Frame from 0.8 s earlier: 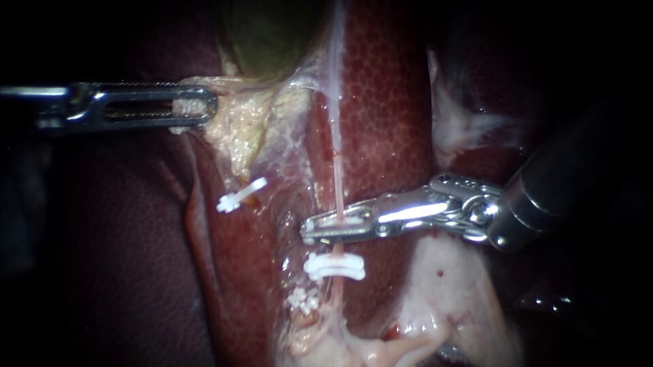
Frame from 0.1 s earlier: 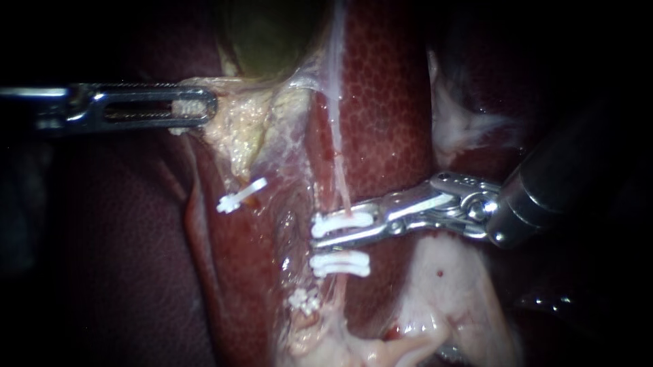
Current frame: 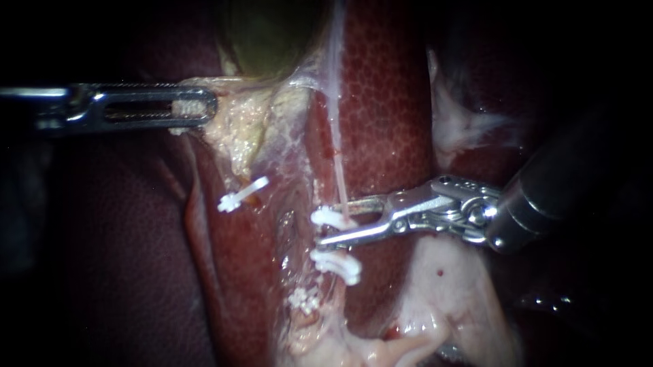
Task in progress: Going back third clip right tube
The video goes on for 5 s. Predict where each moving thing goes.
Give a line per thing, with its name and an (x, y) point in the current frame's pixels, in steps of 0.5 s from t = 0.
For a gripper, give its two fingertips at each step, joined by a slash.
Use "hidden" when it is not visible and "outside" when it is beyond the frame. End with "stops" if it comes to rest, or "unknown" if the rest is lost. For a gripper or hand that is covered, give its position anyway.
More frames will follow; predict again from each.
white surgical clip: (243, 194) (242, 194) (242, 195) (242, 197) (246, 193) (245, 194) (242, 198) (249, 202) (264, 204) (280, 207) (295, 209)
gallbladder neck with yellowish fatty tissue: (241, 124) (241, 124) (241, 124) (241, 124) (241, 124) (241, 124) (241, 124) (246, 129) (255, 135) (264, 140) (273, 146)
left gripper: (217, 103)/(215, 110) (217, 104)/(215, 111) (217, 104)/(215, 111) (216, 105)/(214, 112) (217, 105)/(215, 112) (216, 106)/(214, 113) (215, 107)/(213, 114) (222, 111)/(220, 118) (239, 121)/(237, 128) (256, 132)/(254, 139) (273, 142)/(271, 149)
right gripper: (318, 208)/(316, 245) (319, 207)/(319, 247) (317, 210)/(316, 253) (305, 218)/(302, 263) (316, 198)/(310, 241) (344, 193)/(338, 236) (385, 178)/(387, 232) (395, 172)/(399, 236) stops

